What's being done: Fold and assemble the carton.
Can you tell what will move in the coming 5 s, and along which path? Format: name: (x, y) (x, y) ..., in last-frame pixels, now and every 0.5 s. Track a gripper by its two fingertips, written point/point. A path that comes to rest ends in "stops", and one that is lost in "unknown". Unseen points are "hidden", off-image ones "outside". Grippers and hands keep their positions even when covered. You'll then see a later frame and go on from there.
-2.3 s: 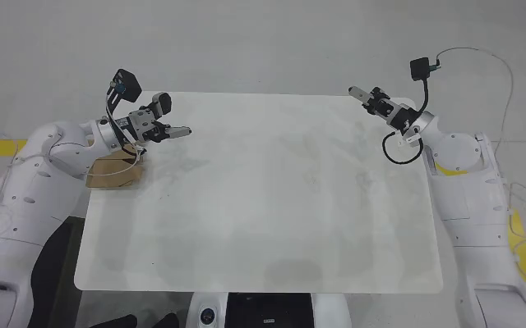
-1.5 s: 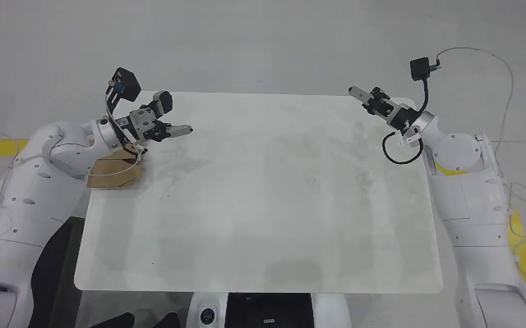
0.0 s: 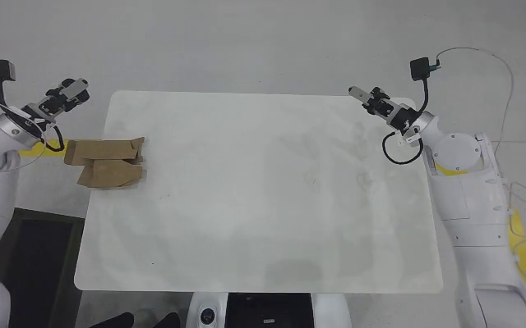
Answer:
brown cardboard carton: (108, 162) (108, 162) (108, 162) (108, 162) (108, 162) (108, 162) (116, 156) (116, 134) (140, 111) (186, 101) (228, 120)
robot's left gripper: (80, 87)/(82, 82) (40, 99)/(51, 85) (30, 117)/(48, 99) (36, 138)/(58, 116) (48, 157)/(71, 135) (63, 163)/(83, 142) (82, 148)/(82, 147) (74, 115)/(74, 115) (90, 84)/(90, 84) (142, 67)/(142, 66) (199, 81)/(199, 81)

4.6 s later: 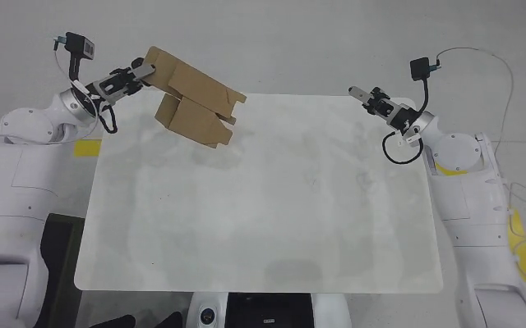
brown cardboard carton: (196, 99) (237, 125) (247, 155) (257, 184) (258, 181) (259, 179) (260, 177) (267, 160) (275, 144) (276, 136) (274, 133)
robot's left gripper: (153, 66)/(153, 66) (208, 85)/(208, 85) (234, 116)/(234, 116) (251, 139)/(251, 139) (254, 136)/(254, 136) (255, 133)/(255, 133) (249, 131)/(249, 131) (235, 113)/(235, 112) (221, 117)/(217, 113) (240, 139)/(236, 140) (248, 150)/(246, 151)
robot's right gripper: (350, 90)/(364, 94) (350, 90)/(364, 94) (348, 92)/(363, 95) (320, 126)/(324, 124) (283, 146)/(283, 141) (267, 165)/(267, 156) (257, 166)/(257, 166) (259, 159)/(259, 159) (278, 130)/(278, 130) (280, 122)/(280, 122) (277, 122)/(277, 122)

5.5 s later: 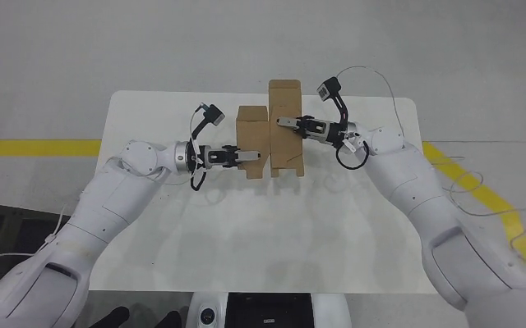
brown cardboard carton: (272, 131) (267, 133) (261, 135) (265, 164) (266, 169) (268, 166) (272, 152) (275, 137) (275, 134) stops
robot's left gripper: (257, 155)/(257, 154) (257, 151)/(257, 151) (241, 154)/(241, 154) (242, 176)/(242, 176) (242, 183)/(242, 183) (244, 182)/(244, 182) (234, 157)/(236, 151) (235, 136)/(229, 117) (238, 141)/(232, 120) (234, 140)/(223, 116) (233, 139)/(224, 114)
robot's right gripper: (277, 121)/(277, 121) (280, 119)/(278, 121) (303, 126)/(301, 126) (303, 149)/(302, 141) (293, 166)/(290, 154) (286, 166)/(285, 165) (292, 152)/(292, 151) (297, 134)/(297, 134) (288, 134)/(288, 134) stops

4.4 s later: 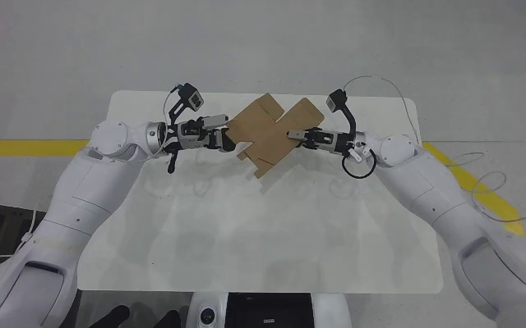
brown cardboard carton: (274, 133) (273, 133) (273, 133) (272, 134) (267, 137) (263, 141) (259, 149) (259, 172) (263, 180) stops
robot's left gripper: (235, 140)/(224, 117) (232, 139)/(222, 115) (231, 139)/(225, 113) (236, 138)/(234, 121) (236, 139)/(237, 131) (238, 137)/(238, 137) (231, 142)/(231, 142) (237, 165)/(237, 165) (242, 173)/(242, 173) (241, 173)/(241, 173) (243, 177)/(243, 177)
robot's right gripper: (287, 133)/(287, 133) (287, 133)/(287, 133) (286, 133)/(286, 133) (284, 133)/(284, 133) (283, 135)/(283, 135) (284, 134)/(284, 134) (313, 132)/(314, 134) (297, 154)/(289, 148) (286, 164)/(274, 161) (281, 163)/(270, 166) (271, 166)/(267, 169)

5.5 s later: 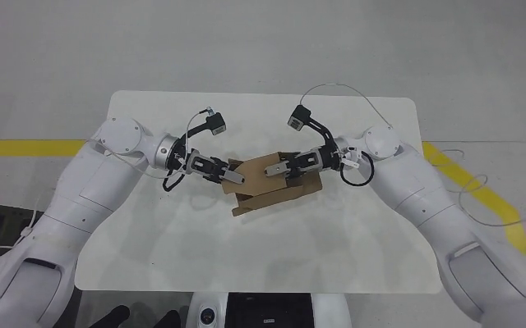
brown cardboard carton: (269, 182) (270, 176) (270, 168) (270, 165) (262, 162) (259, 163) (266, 166) (261, 181) (254, 190) (259, 174) (264, 158)
robot's left gripper: (244, 180)/(244, 180) (241, 180)/(242, 178) (235, 176)/(226, 161) (239, 172)/(224, 154) (242, 171)/(230, 157) (241, 168)/(230, 154) (232, 156)/(223, 143) (233, 158)/(224, 145) (236, 164)/(228, 153) (234, 159)/(227, 149) (232, 156)/(225, 147)
robot's right gripper: (266, 172)/(265, 174) (264, 172)/(264, 172) (265, 160)/(265, 160) (261, 158)/(261, 158) (252, 156)/(252, 156) (248, 157)/(248, 157) (256, 159)/(256, 159) (251, 177)/(251, 177) (243, 185)/(243, 185) (245, 173)/(245, 173) (258, 153)/(258, 153)

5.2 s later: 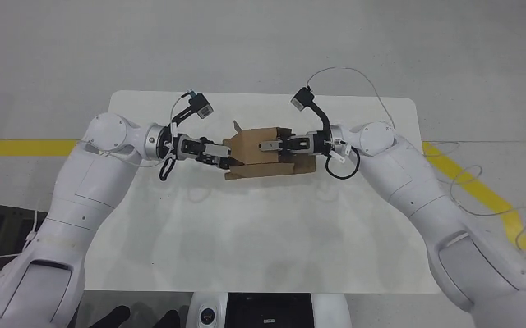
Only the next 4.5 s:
brown cardboard carton: (266, 152) (268, 138) (261, 134) (251, 134) (254, 130) (266, 133) (283, 140) (289, 146) (285, 149) (277, 151)
robot's left gripper: (234, 159)/(227, 151) (238, 165)/(231, 158) (243, 173)/(237, 169) (240, 166)/(233, 161) (237, 163)/(230, 157) (232, 161)/(225, 154) (216, 148)/(216, 141) (219, 147)/(230, 150) (231, 153)/(244, 158) (234, 153)/(245, 158)
robot's right gripper: (259, 146)/(259, 146) (263, 132)/(263, 132) (254, 130)/(254, 130) (246, 135)/(246, 135) (246, 131)/(246, 131) (260, 128)/(260, 128) (281, 133)/(281, 133) (290, 145)/(290, 145) (286, 145)/(286, 145) (273, 150)/(273, 150)

